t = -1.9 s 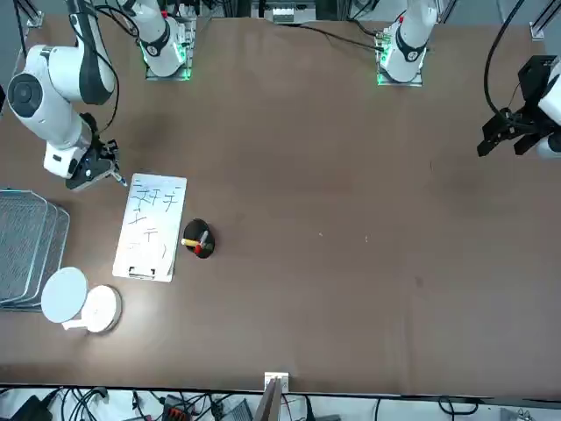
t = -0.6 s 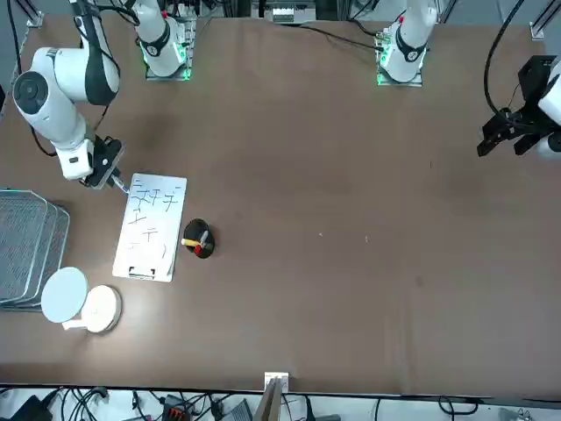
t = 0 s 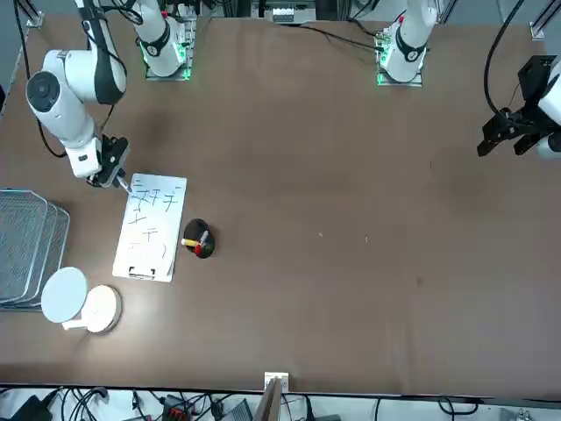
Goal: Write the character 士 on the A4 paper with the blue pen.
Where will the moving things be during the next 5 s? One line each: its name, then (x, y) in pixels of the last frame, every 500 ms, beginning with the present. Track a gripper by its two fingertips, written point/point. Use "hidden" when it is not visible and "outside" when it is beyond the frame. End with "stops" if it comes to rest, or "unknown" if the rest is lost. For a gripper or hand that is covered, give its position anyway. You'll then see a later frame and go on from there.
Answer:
blue pen: (122, 182) (123, 181) (123, 181) (124, 180) (124, 180) (124, 178) (125, 176) (125, 173) stops
left gripper: (117, 184)/(124, 175) (118, 183)/(124, 175) (119, 183)/(125, 175) (120, 182)/(126, 174) (120, 182)/(126, 174) (120, 179)/(127, 171) (121, 177)/(127, 169) (121, 174)/(127, 166) stops

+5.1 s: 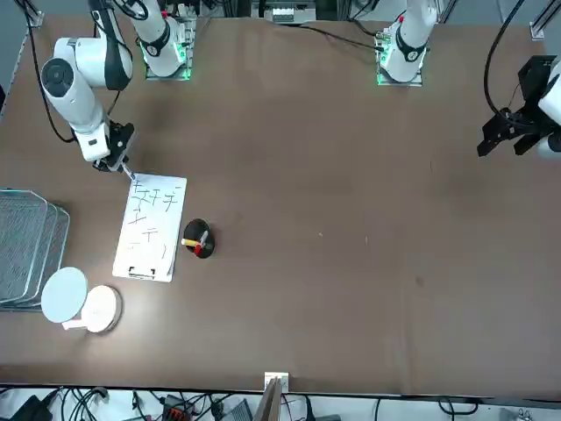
blue pen: (126, 170) (126, 171) (116, 178) (106, 186) (96, 193) (114, 205) (139, 220) (161, 228) (174, 233) (183, 229) (187, 225)
left gripper: (121, 171)/(128, 163) (121, 172)/(128, 164) (110, 178)/(117, 170) (98, 184)/(106, 177) (87, 190)/(95, 183) (104, 202)/(113, 196) (129, 214)/(138, 210) (152, 223)/(161, 221) (166, 229)/(175, 227) (177, 227)/(185, 224) (181, 223)/(188, 220)

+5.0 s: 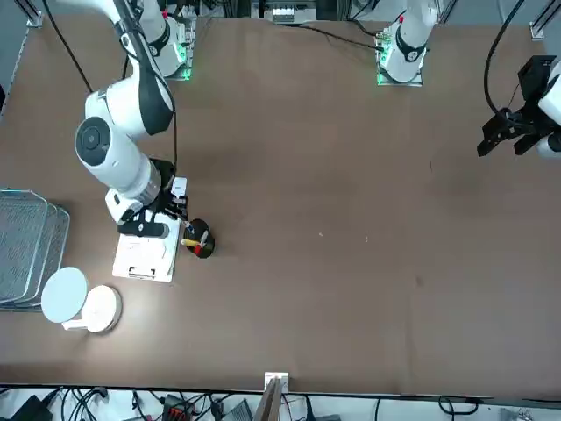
blue pen: (187, 225) (188, 230) (191, 236) (195, 233) (194, 232) (194, 232) (192, 234) stops
left gripper: (181, 223)/(188, 220) (182, 227)/(188, 224) (186, 233)/(192, 230) (189, 232)/(195, 227) (188, 233)/(200, 225) (188, 234)/(204, 224) (160, 227)/(169, 212) (128, 219)/(131, 199) (86, 200)/(89, 181) (60, 163)/(65, 154) (60, 134)/(65, 126)

